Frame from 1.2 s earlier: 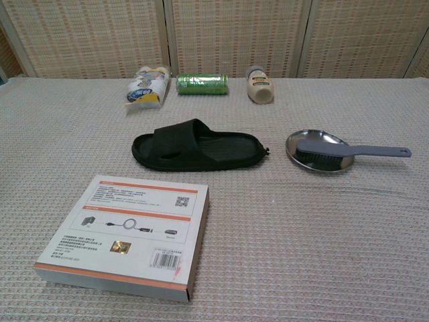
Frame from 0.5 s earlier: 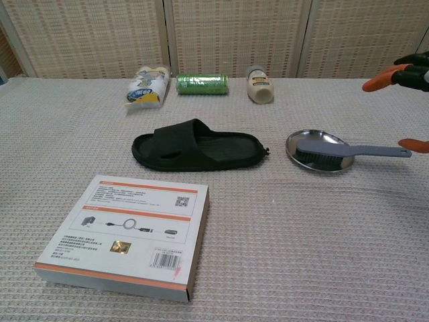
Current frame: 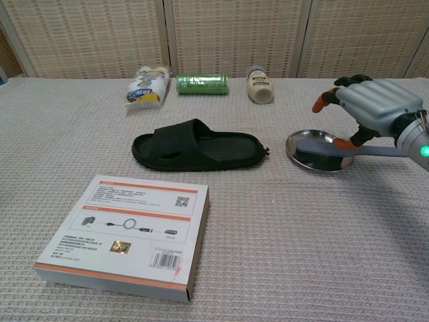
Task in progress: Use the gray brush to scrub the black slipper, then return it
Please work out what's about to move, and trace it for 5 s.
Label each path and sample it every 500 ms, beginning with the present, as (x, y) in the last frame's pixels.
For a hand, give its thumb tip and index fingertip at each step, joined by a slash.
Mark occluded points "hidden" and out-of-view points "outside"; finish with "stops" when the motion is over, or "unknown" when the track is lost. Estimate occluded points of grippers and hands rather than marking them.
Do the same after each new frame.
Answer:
gray brush: (349, 153) (350, 150) (350, 151) (350, 152) (343, 145) (318, 123) (275, 119) (259, 127) (250, 138) (246, 141) (251, 137)
five-fingered robot hand: (334, 142)/(314, 110) (324, 156)/(310, 131) (321, 159)/(311, 138) (318, 159)/(311, 141) (309, 153)/(302, 134) (287, 134)/(276, 116) (247, 137)/(236, 120) (232, 147)/(221, 130) (223, 157)/(212, 140) (221, 158)/(208, 140) (227, 156)/(214, 139)

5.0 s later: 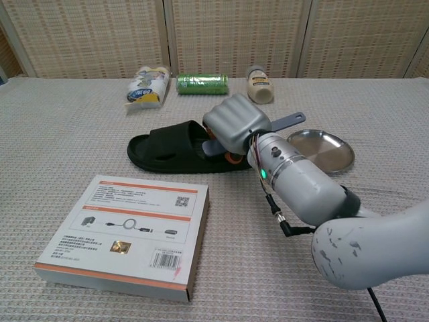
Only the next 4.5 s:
gray brush: (251, 137) (243, 143) (243, 142) (247, 137) (238, 141) (226, 147) (234, 135) (299, 114) (341, 122) (349, 138)
black slipper: (195, 149) (189, 150) (192, 151) (183, 154) (181, 156) (177, 158) stops
five-fingered robot hand: (227, 156)/(214, 139) (219, 160)/(206, 143) (219, 159)/(206, 142) (223, 154)/(210, 138) (216, 161)/(201, 144) (205, 170)/(189, 151) (213, 158)/(197, 141) (274, 130)/(261, 113) (315, 133)/(303, 117) (323, 149)/(304, 127)

